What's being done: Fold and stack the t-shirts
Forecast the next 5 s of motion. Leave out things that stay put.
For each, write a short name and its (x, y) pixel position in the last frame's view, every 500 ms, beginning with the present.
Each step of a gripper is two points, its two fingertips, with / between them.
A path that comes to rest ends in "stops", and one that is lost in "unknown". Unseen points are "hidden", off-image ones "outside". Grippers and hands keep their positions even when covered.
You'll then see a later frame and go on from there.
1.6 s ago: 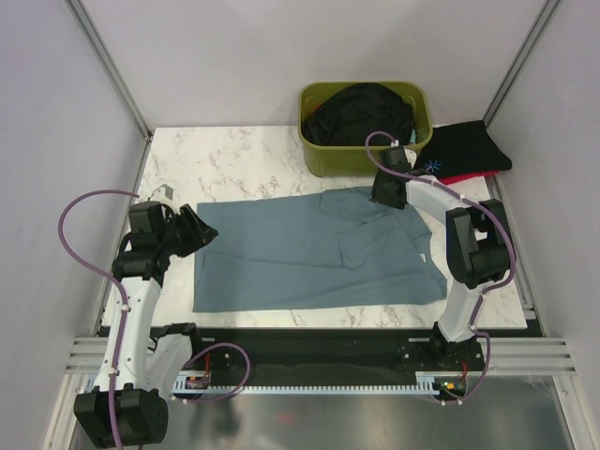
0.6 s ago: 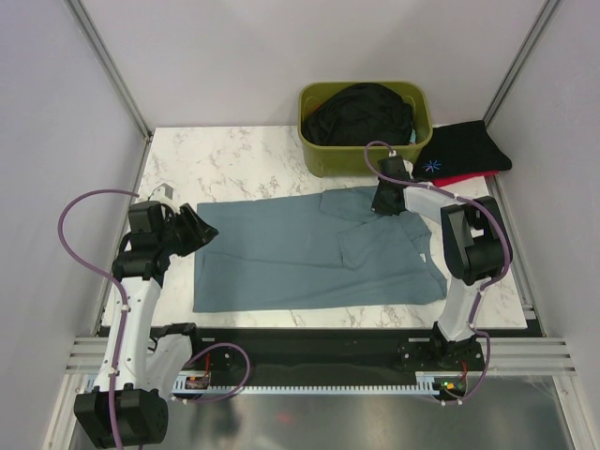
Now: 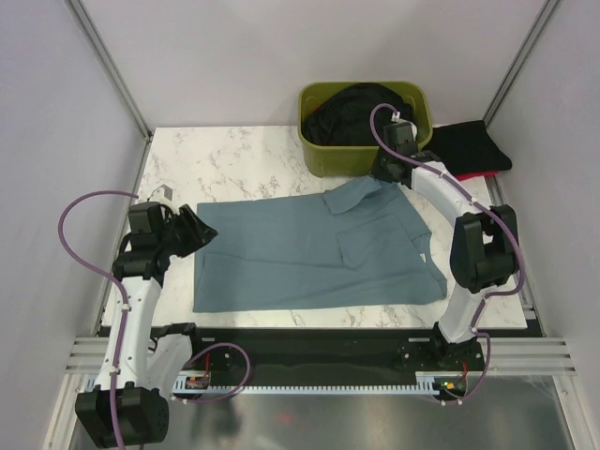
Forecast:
blue-grey t-shirt: (320, 249) (316, 252) (313, 255) (313, 256) (313, 256) (313, 257) (313, 257) (314, 258) (314, 258) (314, 259) (318, 265)
robot's left gripper: (203, 238)/(215, 232) (200, 236)/(214, 227) (192, 204)/(203, 195) (197, 206)/(207, 198) (204, 206)/(205, 205) (202, 207)/(207, 202) (197, 207)/(206, 200) (198, 205)/(203, 202) (203, 203)/(203, 203) (195, 192)/(195, 192) (193, 234)/(193, 234)
robot's right gripper: (374, 174)/(374, 174) (385, 205)/(385, 205) (382, 226)/(382, 226) (382, 234)/(382, 234) (382, 235)/(382, 235) (385, 218)/(385, 218) (385, 220)/(385, 220) (393, 221)/(393, 221) (393, 224)/(393, 224) (397, 218)/(397, 218) (405, 241)/(405, 241)

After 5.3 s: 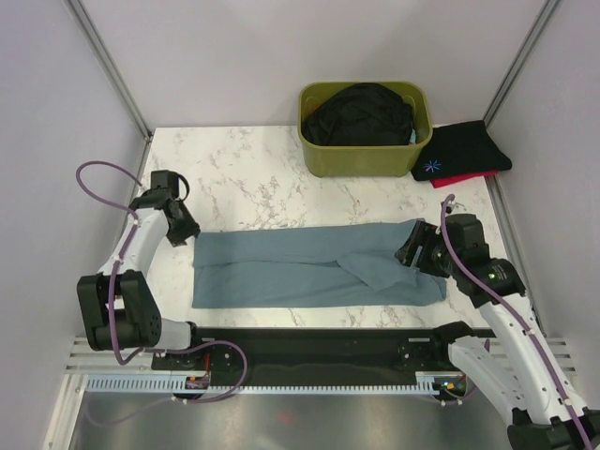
blue-grey t-shirt: (320, 266) (314, 266) (304, 264) (282, 257) (268, 243) (266, 228) (266, 228) (266, 228) (266, 228) (266, 228) (271, 228)
robot's left gripper: (186, 242)/(195, 236) (211, 233)/(221, 229) (234, 256)/(243, 254) (252, 281)/(260, 278) (271, 297)/(278, 294) (266, 290)/(273, 286) (251, 271)/(259, 267) (230, 280)/(239, 276) (228, 300)/(238, 294) stops
robot's right gripper: (396, 254)/(419, 261) (382, 249)/(403, 259) (334, 236)/(355, 240) (247, 204)/(267, 205) (251, 167)/(268, 174) (254, 145)/(273, 151) (245, 126)/(268, 124) (270, 228)/(294, 224) (303, 323)/(327, 317) (288, 313)/(302, 312) (314, 310)/(314, 310)

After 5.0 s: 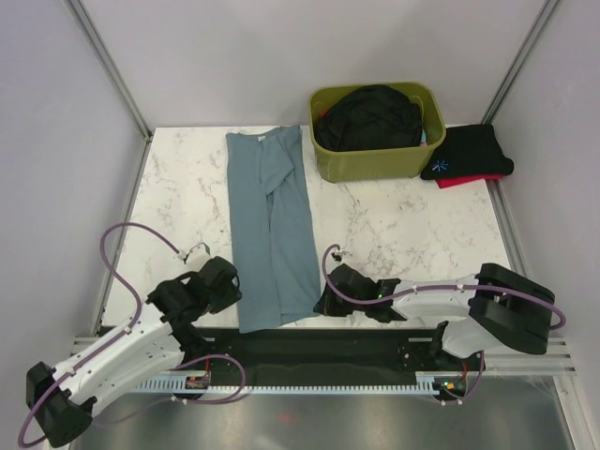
blue-grey t-shirt: (272, 228) (277, 226) (277, 226) (277, 226) (282, 230) (284, 225) (282, 211) (281, 204) stops
robot's left gripper: (229, 298)/(239, 292) (247, 313)/(257, 310) (259, 321)/(267, 318) (265, 322)/(265, 322) (256, 318)/(256, 318) (252, 295)/(252, 295) (243, 243)/(243, 243) (241, 226)/(241, 226) (241, 216)/(242, 216) (226, 174)/(238, 169) (253, 218)/(261, 215)
robot's right gripper: (317, 309)/(317, 309) (331, 301)/(331, 301) (329, 301)/(329, 301) (329, 301)/(329, 301) (335, 325)/(335, 325) (330, 292)/(330, 292) (326, 236)/(326, 236) (321, 215)/(321, 215) (312, 203)/(315, 203) (309, 166)/(331, 165) (298, 215)/(305, 213)

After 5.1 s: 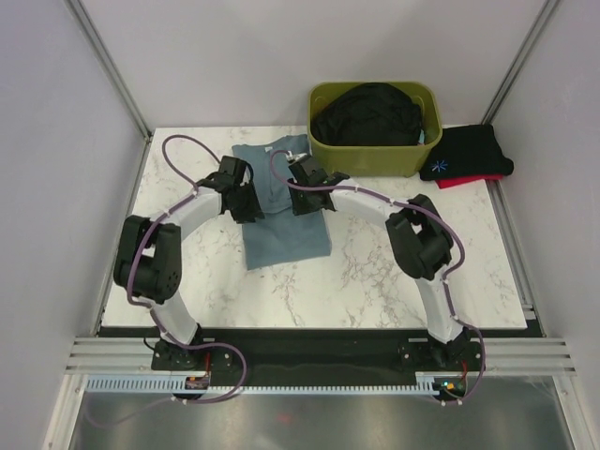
blue-grey t-shirt: (280, 202) (280, 202) (280, 202) (280, 202) (280, 202) (281, 203) (286, 210) (292, 222) (299, 235) (302, 241) (303, 238)
robot's left gripper: (255, 219)/(263, 216) (249, 175)/(259, 172) (245, 239)/(258, 235) (246, 261)/(257, 257) (246, 267)/(258, 262) (251, 263)/(251, 263) (258, 265)/(258, 265) (265, 288)/(265, 288) (258, 279)/(258, 279) (258, 255)/(258, 255) (255, 226)/(255, 226)
robot's right gripper: (296, 211)/(302, 209) (295, 173)/(310, 170) (318, 227)/(340, 224) (317, 246)/(329, 245) (318, 248)/(330, 247) (323, 251)/(327, 251) (335, 265)/(335, 265) (350, 285)/(350, 285) (357, 281)/(357, 281) (353, 255)/(353, 255) (346, 228)/(346, 228)

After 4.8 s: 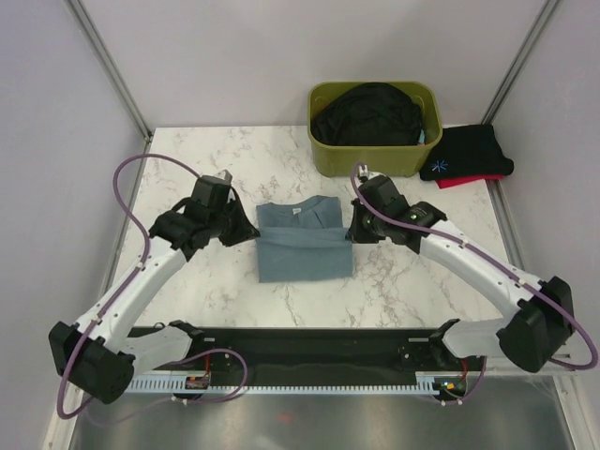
blue-grey t-shirt: (303, 240) (302, 234) (299, 224) (299, 224) (298, 231) (305, 259) (311, 269) (311, 266) (310, 265) (311, 265) (315, 266)
robot's left gripper: (257, 233)/(257, 233) (256, 205)/(256, 205) (248, 201)/(261, 193) (235, 185)/(248, 178) (230, 226)/(245, 222) (230, 231)/(244, 227) (227, 234)/(241, 231) (226, 238)/(240, 235) stops
robot's right gripper: (350, 236)/(350, 236) (341, 207)/(341, 207) (331, 182)/(357, 184) (331, 219)/(354, 219) (326, 249)/(332, 249) (335, 293)/(350, 290) (341, 258)/(371, 254) (338, 239)/(364, 240) (332, 230)/(356, 231) (321, 218)/(341, 220) (325, 224)/(337, 225)

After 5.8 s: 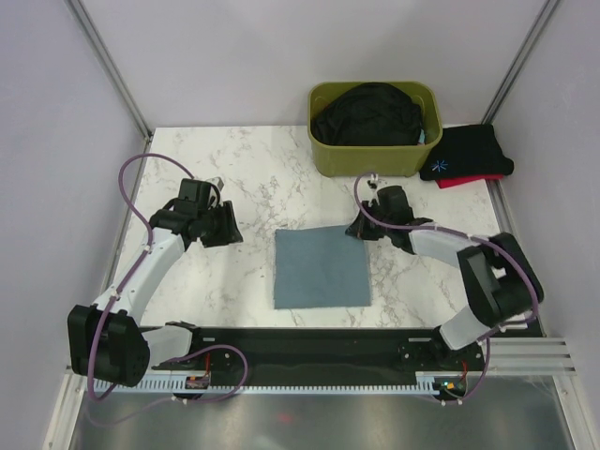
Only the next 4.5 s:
blue-grey t-shirt: (322, 267) (392, 235) (434, 208) (468, 178) (476, 150) (476, 148) (478, 148) stops
robot's left gripper: (228, 241)/(241, 239) (233, 242)/(246, 240) (238, 243)/(251, 242) (239, 243)/(252, 242) (240, 244)/(252, 242) (240, 245)/(252, 243) (240, 249)/(252, 247) (240, 248)/(252, 246) stops
robot's right gripper: (350, 231)/(350, 231) (421, 197)/(421, 197) (476, 165)/(476, 165) (479, 131)/(479, 131) (486, 90)/(486, 90) (495, 108)/(495, 108) (503, 120)/(505, 121) (498, 123)/(520, 140) (494, 98)/(518, 117) (375, 104)/(402, 108)

